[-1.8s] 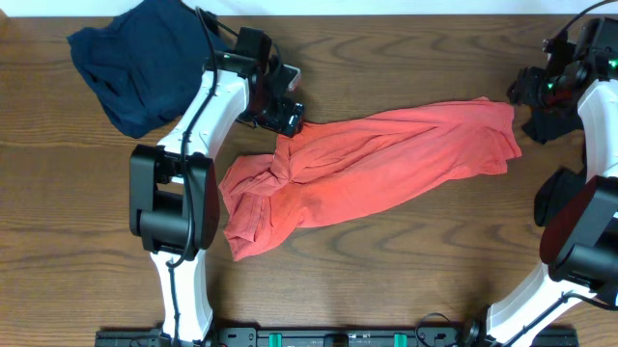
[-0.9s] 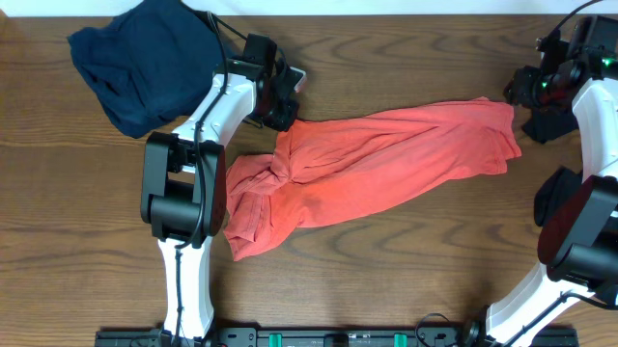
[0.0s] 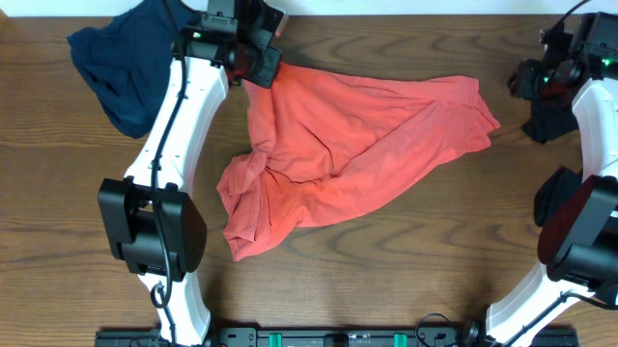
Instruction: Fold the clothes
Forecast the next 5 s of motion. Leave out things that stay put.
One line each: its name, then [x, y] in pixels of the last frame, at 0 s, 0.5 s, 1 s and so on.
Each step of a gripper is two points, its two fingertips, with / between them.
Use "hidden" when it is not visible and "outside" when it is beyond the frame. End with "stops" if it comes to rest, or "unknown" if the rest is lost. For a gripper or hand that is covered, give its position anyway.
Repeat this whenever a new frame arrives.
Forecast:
red T-shirt with lettering: [340, 148] [352, 159] [354, 162] [354, 162] [354, 162] [354, 162] [354, 162] [354, 162] [351, 159] [348, 157] [347, 156]
robot's left gripper: [269, 63]/[270, 64] [297, 121]/[298, 121] [320, 151]/[352, 172] [283, 116]/[322, 134] [291, 110]/[324, 130] [302, 115]/[326, 131] [309, 120]/[327, 132] [316, 129]/[317, 129] [306, 94]/[307, 94] [302, 75]/[303, 75] [283, 67]/[284, 67]
robot's right gripper: [510, 80]/[532, 86] [506, 77]/[527, 82] [505, 79]/[526, 83] [504, 78]/[525, 83] [504, 79]/[525, 83] [504, 79]/[525, 84] [503, 80]/[525, 84] [505, 82]/[526, 86] [505, 81]/[527, 85] [498, 62]/[521, 65] [463, 91]/[481, 94]

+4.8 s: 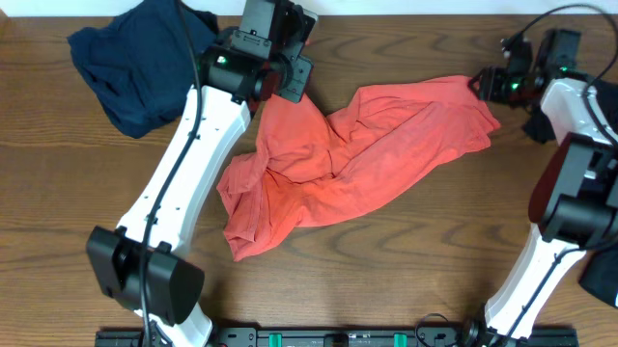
robot's left gripper: [290, 67]/[291, 68] [280, 67]/[281, 68] [280, 69]/[281, 69] [279, 71]/[280, 71] [278, 71]/[279, 71] [251, 55]/[252, 55] [224, 64]/[225, 64] stops
robot's right gripper: [468, 86]/[487, 90] [463, 88]/[476, 91] [466, 90]/[474, 91] [468, 89]/[477, 90] [467, 94]/[467, 94] [526, 54]/[526, 54] [549, 47]/[550, 48] [493, 87]/[513, 90] [480, 104]/[493, 107] [486, 107]/[486, 107] [509, 81]/[512, 81]

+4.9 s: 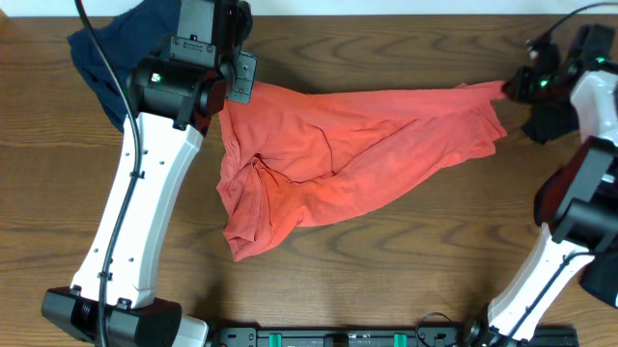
red T-shirt with lettering: [341, 153] [347, 149] [352, 145] [368, 161] [366, 167] [366, 167] [364, 167] [362, 167] [366, 166] [383, 162] [393, 159]
robot's left gripper: [223, 65]/[225, 65] [219, 58]/[221, 58] [193, 78]/[194, 78] [223, 142]/[225, 142] [243, 191]/[244, 191] [235, 186]/[255, 189] [199, 178]/[247, 178] [171, 160]/[217, 151] [162, 159]/[208, 147] stops
robot's right gripper: [504, 87]/[506, 88] [512, 80]/[512, 80] [540, 52]/[540, 52] [537, 75]/[537, 75] [518, 109]/[518, 109] [506, 130]/[522, 135] [507, 121]/[533, 128] [484, 126]/[508, 133] [478, 132]/[479, 132] [540, 107]/[540, 107] [489, 111]/[489, 111]

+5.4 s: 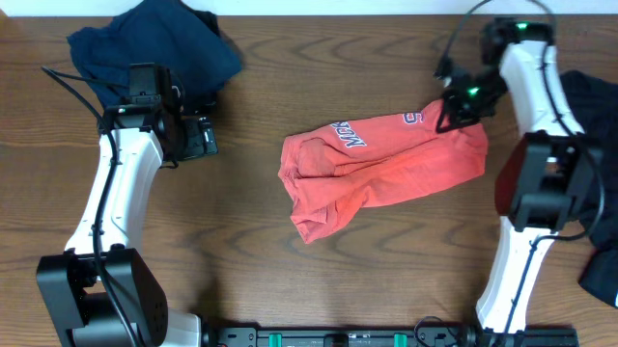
robot's left gripper: [162, 155]/[207, 143] [162, 154]/[207, 142] [161, 152]/[207, 140] [161, 152]/[207, 140] [161, 150]/[207, 138] [161, 150]/[207, 138] [207, 156]/[247, 148] [261, 174]/[293, 172] [281, 172]/[309, 172] [272, 181]/[304, 181] [295, 191]/[328, 193]
robot's right gripper: [437, 132]/[437, 132] [417, 162]/[427, 159] [377, 159]/[385, 154] [416, 115]/[431, 110] [425, 143]/[432, 141] [376, 154]/[382, 153] [409, 122]/[432, 119] [422, 128]/[451, 125] stops

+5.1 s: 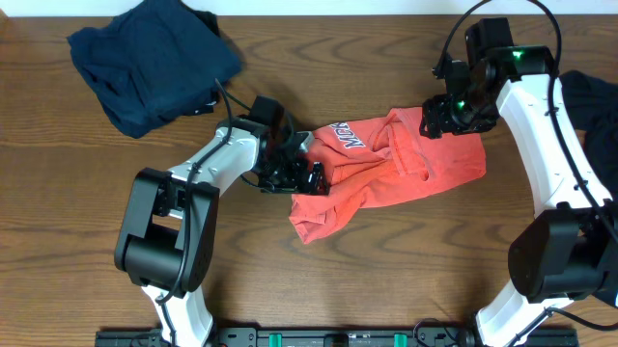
red T-shirt with lettering: [380, 167] [361, 170] [332, 169] [304, 167] [309, 165] [327, 164] [346, 163] stops
robot's left gripper: [294, 192]/[328, 193] [294, 189]/[295, 189] [242, 178]/[243, 178] [222, 167]/[223, 166] [229, 164]/[230, 164] [292, 148]/[293, 148] [363, 153]/[364, 154] [385, 155]/[394, 161] [372, 141]/[409, 165] [261, 100]/[309, 110] [180, 119]/[227, 110]
robot's right gripper: [422, 131]/[451, 128] [422, 131]/[451, 128] [417, 121]/[420, 121] [388, 152]/[388, 152] [381, 160]/[381, 160] [376, 161]/[376, 161] [376, 162]/[376, 162] [376, 162]/[376, 162] [376, 161]/[376, 161] [398, 141]/[399, 141] [362, 146]/[380, 139]

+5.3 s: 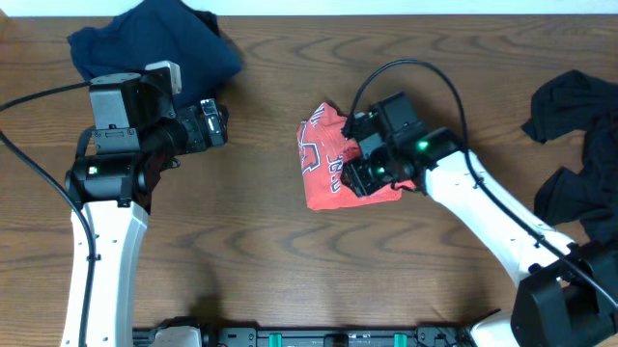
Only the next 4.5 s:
red T-shirt with lettering: [349, 161] [351, 160] [353, 159] [353, 159] [353, 159] [362, 153] [372, 145] [371, 147] stops
robot's left gripper: [178, 121]/[225, 111] [179, 122]/[225, 112] [173, 122]/[221, 112] [166, 124]/[214, 113] stops
robot's right gripper: [343, 180]/[362, 170] [376, 183]/[395, 178] [362, 139]/[382, 131] [327, 161]/[348, 154] [335, 137]/[335, 137] [380, 102]/[380, 102] [389, 91]/[415, 89] [381, 124]/[401, 114] [376, 138]/[393, 129] [394, 138]/[394, 138]

